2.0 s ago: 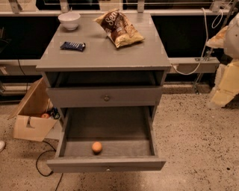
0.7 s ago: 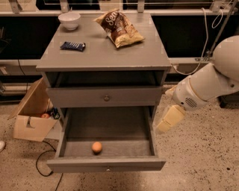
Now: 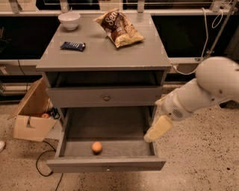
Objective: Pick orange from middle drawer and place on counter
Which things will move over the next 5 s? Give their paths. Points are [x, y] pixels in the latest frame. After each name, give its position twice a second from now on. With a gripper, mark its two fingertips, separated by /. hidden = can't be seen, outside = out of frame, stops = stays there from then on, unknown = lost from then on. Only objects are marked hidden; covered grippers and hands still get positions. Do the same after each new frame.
robot gripper with yellow fingers: [147, 139]/[156, 103] [125, 153]/[134, 119] [115, 157]/[124, 124] [110, 155]/[120, 123] [106, 153]/[116, 122] [104, 148]/[112, 120] [102, 147]/[109, 119] [99, 148]/[106, 121] [97, 151]/[103, 123] [94, 153]/[101, 126] [93, 152]/[98, 131]

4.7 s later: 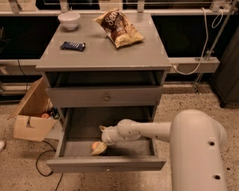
orange: [97, 147] [98, 145] [99, 143] [100, 138] [103, 129] [108, 125] [112, 109] [116, 84] [119, 67] [122, 59] [124, 50]
robot gripper with yellow fingers: [93, 154]/[100, 126] [94, 151]/[97, 133] [94, 148]/[97, 136] [95, 143]/[96, 132] [97, 135]/[97, 124] [103, 131]/[102, 120] [106, 115]/[106, 103] [108, 89]/[110, 77] [111, 72]/[113, 61] [113, 63]/[116, 53] [115, 54]/[119, 45]

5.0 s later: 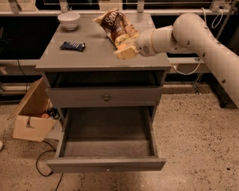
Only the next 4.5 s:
orange: [124, 50] [129, 48] [133, 47] stops
robot gripper with yellow fingers: [115, 54]/[119, 45] [122, 48]/[124, 41] [126, 45]/[128, 40] [127, 45]/[130, 40] [127, 46]/[130, 41] [128, 46]/[131, 41] [128, 46]/[131, 40] [127, 46]/[131, 35] [128, 44]/[133, 31] [129, 42]/[134, 28]

